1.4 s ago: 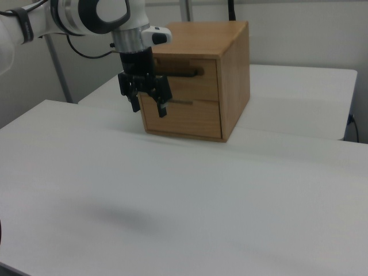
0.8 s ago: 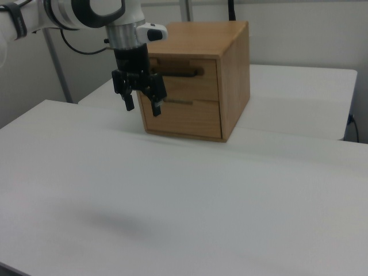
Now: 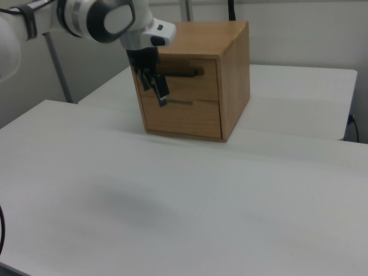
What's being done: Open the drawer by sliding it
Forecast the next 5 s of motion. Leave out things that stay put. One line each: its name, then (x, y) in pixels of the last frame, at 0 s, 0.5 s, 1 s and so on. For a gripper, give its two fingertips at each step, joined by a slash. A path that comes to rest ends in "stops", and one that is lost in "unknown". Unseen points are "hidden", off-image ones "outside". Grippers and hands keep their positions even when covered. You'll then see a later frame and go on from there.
black two-finger gripper: (149, 92)/(163, 105) (165, 83)/(173, 98) (171, 76)/(176, 91) (172, 70)/(175, 85) (172, 67)/(173, 80) (171, 65)/(170, 78) (173, 69)/(171, 81) (176, 75)/(175, 87) (177, 74)/(176, 87) (178, 73)/(177, 85) (179, 71)/(178, 84)

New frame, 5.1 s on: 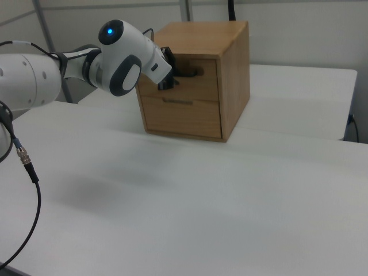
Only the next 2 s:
wooden drawer with black handle: (177, 79) (175, 82) (171, 86) (165, 93) (158, 100)
black two-finger gripper: (179, 71)/(178, 83) (174, 75)/(173, 83) (166, 81)/(165, 87) (152, 92)/(152, 99) (137, 103)/(138, 111)

